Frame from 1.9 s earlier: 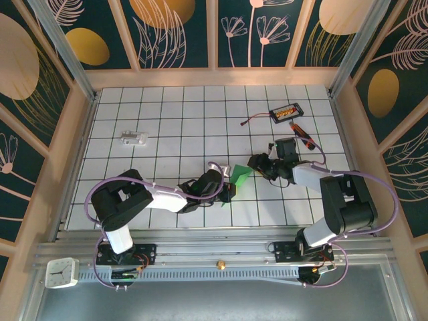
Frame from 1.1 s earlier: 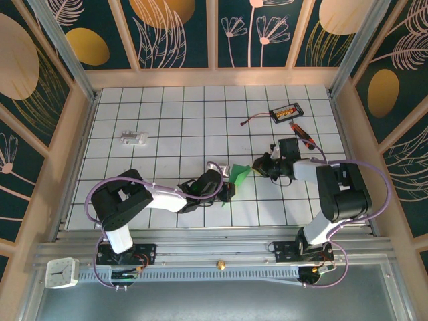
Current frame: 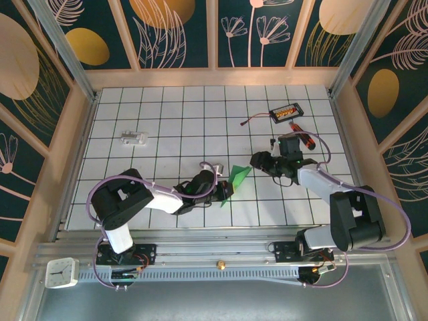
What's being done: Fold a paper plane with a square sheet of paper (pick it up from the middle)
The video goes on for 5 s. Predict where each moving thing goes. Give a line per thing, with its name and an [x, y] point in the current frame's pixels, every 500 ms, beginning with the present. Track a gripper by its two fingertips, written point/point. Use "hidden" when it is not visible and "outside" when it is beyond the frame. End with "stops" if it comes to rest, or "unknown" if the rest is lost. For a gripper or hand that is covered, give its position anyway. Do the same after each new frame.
robot's right gripper: [251, 162]/[259, 166] [243, 172]/[247, 174] [241, 172]/[245, 174] [240, 166]/[249, 171] [236, 164]/[244, 173] [237, 163]/[245, 171] [239, 163]/[248, 170] [246, 159]/[254, 164] [248, 175]/[253, 178] stops

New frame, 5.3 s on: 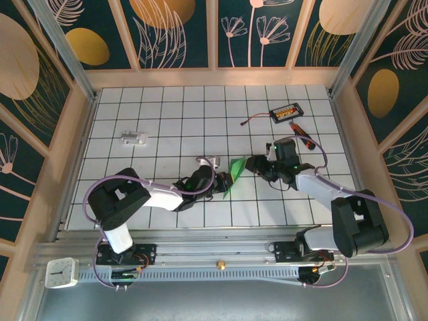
robot's left gripper: [232, 178]/[232, 178] [230, 178]/[230, 178] [232, 182]/[232, 182] [234, 183]/[234, 183] [233, 183]/[234, 183] [233, 182]/[234, 182] [233, 183]/[233, 183] [234, 182]/[234, 182] [236, 182]/[236, 182] stops
robot's right gripper: [246, 166]/[254, 171] [244, 159]/[252, 167] [240, 161]/[245, 169] [241, 166]/[242, 168] [244, 169]/[245, 170] [243, 166]/[249, 172] [240, 168]/[246, 173] [242, 167]/[249, 173] [241, 174]/[247, 180] [243, 170]/[249, 176] [246, 168]/[249, 172]

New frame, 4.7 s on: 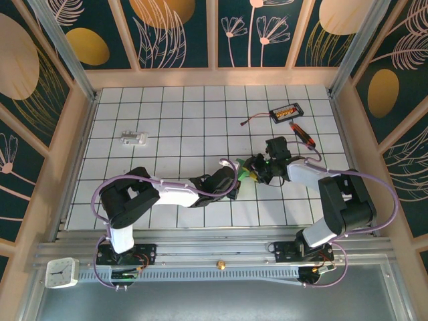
robot's left gripper: [237, 183]/[237, 183] [236, 185]/[240, 186] [233, 185]/[241, 188] [228, 185]/[239, 191] [229, 185]/[237, 190] [232, 183]/[239, 187] [233, 184]/[238, 187] [235, 185]/[237, 187] [238, 188]/[241, 190] [241, 190]/[242, 190] [234, 189]/[235, 189]
robot's right gripper: [244, 168]/[250, 175] [246, 170]/[249, 173] [248, 171]/[248, 171] [248, 171]/[248, 171] [247, 171]/[248, 171] [247, 171]/[248, 171] [248, 171]/[248, 171] [248, 171]/[248, 171] [250, 171]/[250, 171] [250, 168]/[251, 171] [253, 165]/[257, 169]

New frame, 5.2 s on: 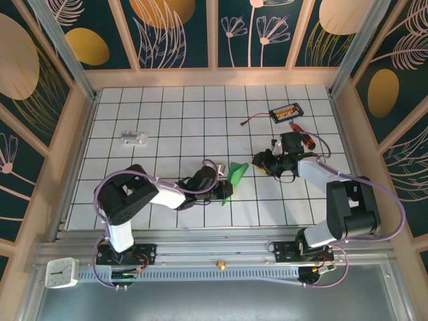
robot's right gripper: [252, 163]/[257, 167] [241, 170]/[244, 171] [237, 171]/[238, 171] [236, 172]/[237, 172] [235, 174]/[235, 174] [236, 179]/[236, 179] stops

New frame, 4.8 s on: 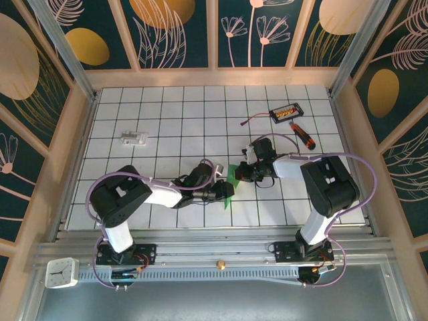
robot's left gripper: [232, 192]/[235, 191] [231, 195]/[233, 195] [234, 196]/[237, 196] [232, 198]/[235, 197] [229, 200]/[230, 200] [229, 203]/[229, 203] [224, 214]/[224, 214] [231, 198]/[231, 198] [228, 201]/[228, 201] stops
robot's right gripper: [236, 177]/[236, 177] [236, 177]/[236, 177] [236, 177]/[236, 177] [236, 177]/[236, 177] [236, 177]/[236, 177] [236, 177]/[236, 177] [236, 178]/[236, 178] [236, 177]/[236, 178] [235, 177]/[236, 177] [233, 169]/[234, 169] [231, 185]/[232, 185]

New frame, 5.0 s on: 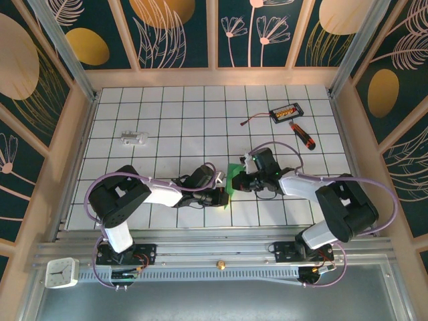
robot's left gripper: [228, 201]/[228, 201] [228, 201]/[228, 201] [228, 201]/[228, 201] [228, 201]/[228, 201] [227, 201]/[228, 201] [227, 201]/[228, 201] [228, 201]/[228, 201] [224, 196]/[230, 196] [211, 185]/[216, 184] [230, 191]/[231, 191] [228, 195]/[229, 195]
robot's right gripper: [231, 185]/[231, 186] [230, 192]/[230, 192] [232, 186]/[232, 186] [235, 177]/[235, 177] [237, 169]/[237, 169] [240, 162]/[240, 162] [246, 152]/[246, 152] [242, 169]/[242, 169] [231, 175]/[235, 176] stops

